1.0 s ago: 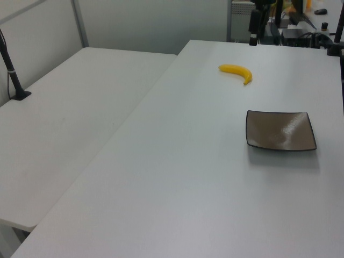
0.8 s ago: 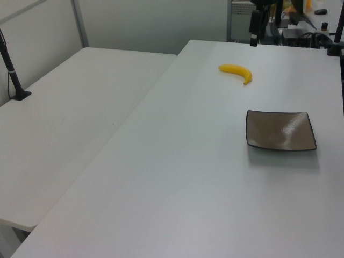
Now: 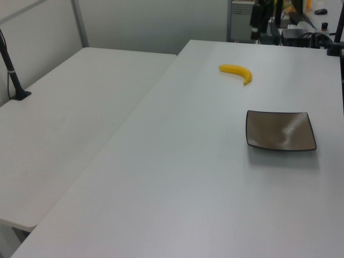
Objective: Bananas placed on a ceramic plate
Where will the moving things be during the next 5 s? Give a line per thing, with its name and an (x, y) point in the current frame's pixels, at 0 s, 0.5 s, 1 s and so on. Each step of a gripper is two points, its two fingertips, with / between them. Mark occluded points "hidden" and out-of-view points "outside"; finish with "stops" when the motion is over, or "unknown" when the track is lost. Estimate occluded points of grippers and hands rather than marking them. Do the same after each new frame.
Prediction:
gripper: (262, 33)/(254, 39) (257, 16)/(246, 21) (251, 21)/(237, 26) (255, 33)/(240, 38) (252, 41)/(237, 47) (246, 49)/(232, 56) (246, 59)/(233, 65) (247, 65)/(234, 71) (245, 68)/(236, 73) (242, 71)/(238, 73) (243, 65)/(239, 68)

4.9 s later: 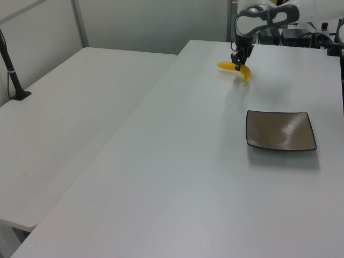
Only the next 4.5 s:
yellow banana: (236, 69) (248, 48) (264, 43) (277, 60) (284, 84) (282, 105) (282, 112) (280, 122) (276, 129) (276, 128)
gripper: (242, 68)/(238, 71) (253, 47)/(250, 49) (268, 41)/(267, 43) (282, 59)/(281, 62) (291, 81)/(289, 84) (287, 103)/(284, 107) (287, 110)/(284, 114) (288, 108)/(283, 115) (280, 92)/(272, 102) (261, 47)/(254, 55)

